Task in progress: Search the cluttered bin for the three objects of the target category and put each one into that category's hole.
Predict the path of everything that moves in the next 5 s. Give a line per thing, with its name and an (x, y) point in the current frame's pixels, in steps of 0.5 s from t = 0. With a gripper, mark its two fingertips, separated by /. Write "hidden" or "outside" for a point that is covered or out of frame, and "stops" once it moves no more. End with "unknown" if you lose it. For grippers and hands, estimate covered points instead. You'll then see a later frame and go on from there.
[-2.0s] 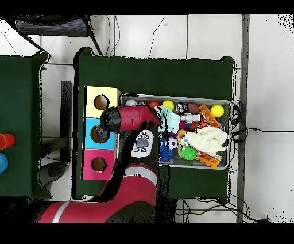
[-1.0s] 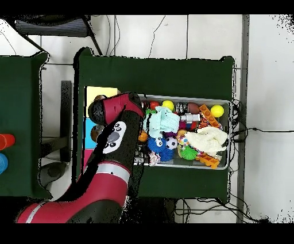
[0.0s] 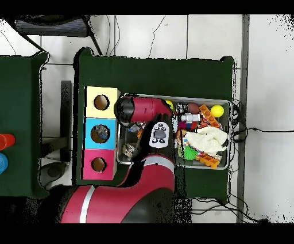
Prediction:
crumpled clear plastic bottle with blue label: (134, 129) (133, 129) (132, 131) (131, 135) stops
small orange basketball: (142, 134) (142, 134) (143, 136) (143, 139) (144, 141) (143, 139) (142, 139) (142, 139) (142, 139) (142, 139) hidden
gripper: (138, 116)/(144, 121) (138, 116)/(144, 121) (137, 118)/(143, 123) (136, 128)/(142, 133) (135, 130)/(140, 135) (133, 129)/(139, 134) (131, 128)/(136, 134) (130, 126)/(136, 132) (130, 113)/(136, 119) (129, 117)/(135, 123) (129, 125)/(134, 130)

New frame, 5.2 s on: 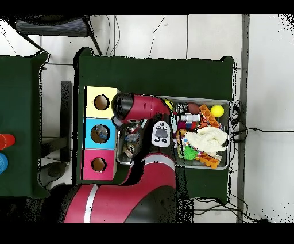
gripper: (129, 126)/(134, 132) (130, 126)/(136, 132) (133, 125)/(138, 131) (136, 126)/(142, 131) (142, 129)/(148, 134) (141, 134)/(147, 139) (139, 129)/(144, 135) (138, 122)/(143, 128) (134, 127)/(139, 133) (132, 130)/(138, 136) (131, 130)/(136, 136)

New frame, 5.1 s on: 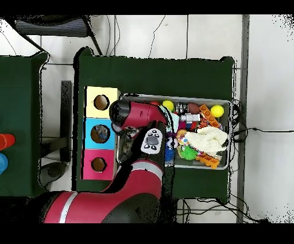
crumpled clear plastic bottle with blue label: (130, 135) (130, 135) (130, 132) (131, 129) (132, 127) (132, 126) (132, 126) (132, 126) hidden hidden hidden
gripper: (131, 130)/(136, 136) (131, 130)/(136, 135) (131, 129)/(136, 135) (132, 120)/(136, 126) (131, 120)/(136, 127) (131, 120)/(136, 127) (132, 120)/(136, 127) (132, 120)/(136, 127) (131, 121)/(136, 127) (132, 122)/(137, 128) (133, 124)/(138, 130)

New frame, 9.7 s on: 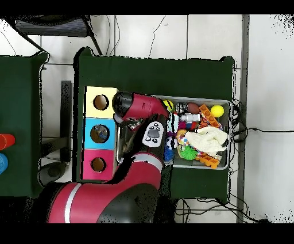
gripper: (132, 123)/(136, 129) (134, 124)/(139, 130) (135, 124)/(140, 129) (141, 124)/(146, 129) (144, 125)/(149, 130) (146, 126)/(151, 130) (141, 122)/(147, 127) (141, 120)/(146, 125) (141, 118)/(146, 123) (140, 117)/(146, 122) (136, 117)/(141, 123)

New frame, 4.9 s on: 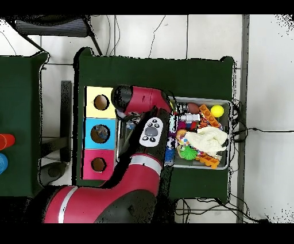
gripper: (138, 116)/(143, 122) (134, 117)/(139, 123) (133, 117)/(138, 123) (134, 120)/(138, 126) (136, 137)/(141, 142) (136, 136)/(141, 140) (136, 118)/(141, 123) (137, 116)/(142, 122) (132, 120)/(137, 126) stops

